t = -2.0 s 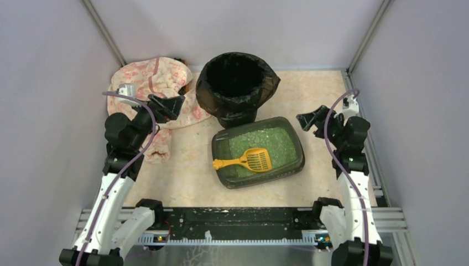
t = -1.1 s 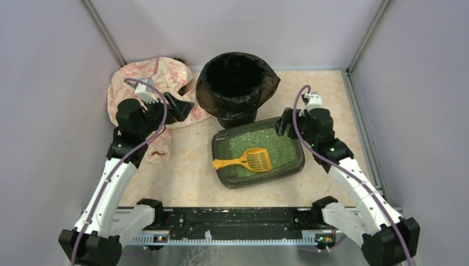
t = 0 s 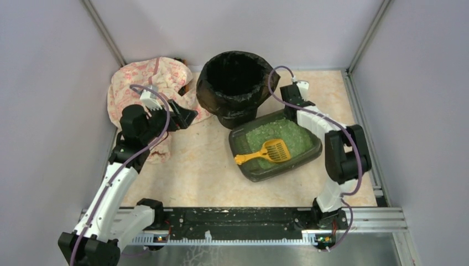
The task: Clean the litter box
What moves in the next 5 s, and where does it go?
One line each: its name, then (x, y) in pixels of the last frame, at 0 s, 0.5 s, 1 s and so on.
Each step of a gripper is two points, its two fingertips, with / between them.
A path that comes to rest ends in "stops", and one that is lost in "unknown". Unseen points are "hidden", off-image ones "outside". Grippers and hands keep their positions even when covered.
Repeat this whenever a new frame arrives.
dark litter box with green litter: (276, 145) (286, 121) stops
yellow slotted litter scoop: (267, 152) (291, 132) stops
black bin with bag liner: (237, 89) (237, 89) (237, 89) (237, 89) (237, 89) (237, 90) (233, 94) (224, 100) (218, 104) stops
robot's left gripper: (182, 113)/(197, 112) (182, 115)/(196, 114) (180, 112)/(194, 110) (169, 52)/(185, 46) (204, 77)/(219, 73) (201, 83)/(215, 81) (203, 82)/(203, 82) (190, 90)/(190, 90) (170, 97)/(192, 93) (148, 96)/(171, 88) (152, 100)/(174, 94)
robot's right gripper: (293, 115)/(294, 115) (285, 94)/(285, 94) (292, 95)/(303, 98) (293, 95)/(311, 101) (290, 107)/(308, 112) (293, 111)/(311, 114) (293, 115)/(310, 119) (291, 118)/(310, 122) (279, 118)/(299, 121) (284, 110)/(305, 114) (300, 125)/(320, 131)

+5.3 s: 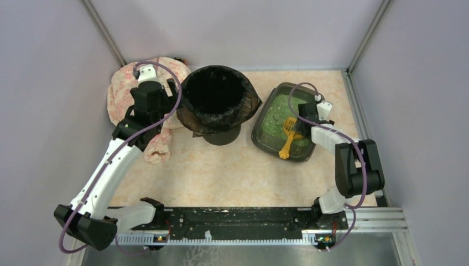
yellow slotted litter scoop: (292, 134) (295, 136) (295, 137) (297, 140) (299, 141) (299, 141) (299, 141) (295, 139) (295, 129) (293, 122) (285, 114)
robot's left gripper: (154, 100)/(176, 94) (155, 100)/(177, 94) (158, 101)/(180, 96) (161, 101)/(182, 95) (161, 100)/(182, 95) (163, 101)/(184, 96) (164, 101)/(185, 96) (164, 100)/(184, 95) (159, 98)/(181, 93) (181, 95)/(198, 92) (212, 91)/(225, 89)
robot's right gripper: (302, 129)/(320, 137) (311, 131)/(314, 133) (308, 129)/(312, 129) (311, 128)/(315, 128) (312, 122)/(327, 124) (292, 122)/(306, 121) (291, 141)/(304, 141) (294, 144)/(298, 144) (296, 134)/(300, 134) (292, 132)/(296, 132) (293, 121)/(297, 120)

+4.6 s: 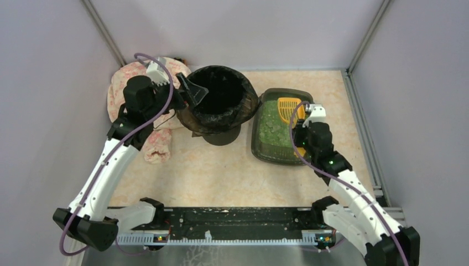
yellow slotted litter scoop: (292, 121) (283, 112) (273, 119) (273, 120) (274, 118) (271, 111) (252, 105) (233, 99) (242, 99) (239, 96) (220, 80)
robot's left gripper: (191, 93)/(207, 90) (224, 96)/(235, 92) (244, 94)/(254, 92) (262, 110)/(269, 109) (268, 115)/(268, 115) (265, 106)/(265, 106) (244, 103)/(244, 103) (218, 93)/(218, 93) (232, 93)/(232, 93) (232, 94)/(232, 94) (210, 78)/(210, 78)
robot's right gripper: (293, 130)/(297, 130) (288, 119)/(292, 117) (277, 131)/(280, 128) (277, 132)/(280, 130) (278, 132)/(282, 129) (285, 122)/(306, 113) (292, 116)/(311, 109) (269, 115)/(281, 104) (265, 123)/(270, 111) (265, 115)/(270, 104) (260, 90)/(265, 85)

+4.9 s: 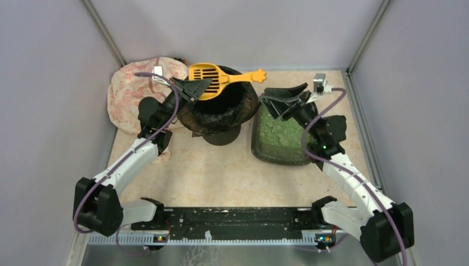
robot's left gripper: (212, 79)/(212, 79) (208, 77)/(208, 77) (209, 79)/(209, 79) (210, 84)/(210, 84) (210, 84)/(210, 84) (211, 85)/(211, 85) (214, 88)/(214, 88) (214, 87)/(214, 87) (211, 86)/(211, 86) stops
robot's right gripper: (261, 95)/(266, 88) (247, 85)/(249, 80) (245, 84)/(247, 77) (242, 79)/(247, 68) (241, 78)/(244, 71) (241, 77)/(242, 74) stops

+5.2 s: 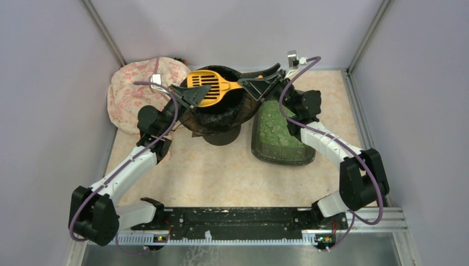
yellow slotted litter scoop: (218, 87) (217, 86) (219, 85) (249, 81) (290, 96) (297, 113) (291, 116) (289, 116) (292, 118) (288, 116) (287, 118)
robot's left gripper: (211, 86)/(211, 86) (210, 85)/(210, 85) (210, 87)/(211, 85) (199, 95)/(205, 95) (189, 95)/(202, 97) (195, 101)/(208, 102) (196, 103)/(209, 104) stops
robot's right gripper: (238, 79)/(241, 74) (239, 78)/(240, 76) (240, 78)/(240, 76) (277, 61)/(278, 60) (308, 81)/(311, 81) (306, 108)/(309, 109) (300, 109)/(303, 110) (294, 107)/(297, 108) (299, 112)/(302, 112) (290, 109)/(293, 109) (293, 114)/(295, 115)

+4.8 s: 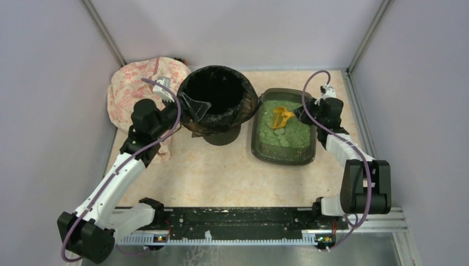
yellow slotted litter scoop: (287, 117) (286, 119) (285, 123) (286, 122) (289, 121) (290, 120) (291, 119) (293, 115) stops
robot's left gripper: (198, 103)/(210, 103) (200, 102)/(212, 103) (203, 102)/(214, 102) (204, 102)/(214, 103) (206, 100)/(216, 101) (213, 94)/(222, 96) (213, 103)/(223, 104) (213, 102)/(224, 101) (216, 91)/(226, 91) stops
robot's right gripper: (294, 111)/(296, 112) (293, 117)/(294, 118) (296, 120)/(297, 121) (301, 122)/(302, 124) (306, 120)/(307, 122) (308, 120)/(309, 121) (308, 121)/(308, 122) (311, 118)/(312, 119) (316, 127)/(315, 129) (318, 125)/(317, 126) (313, 124)/(313, 125)

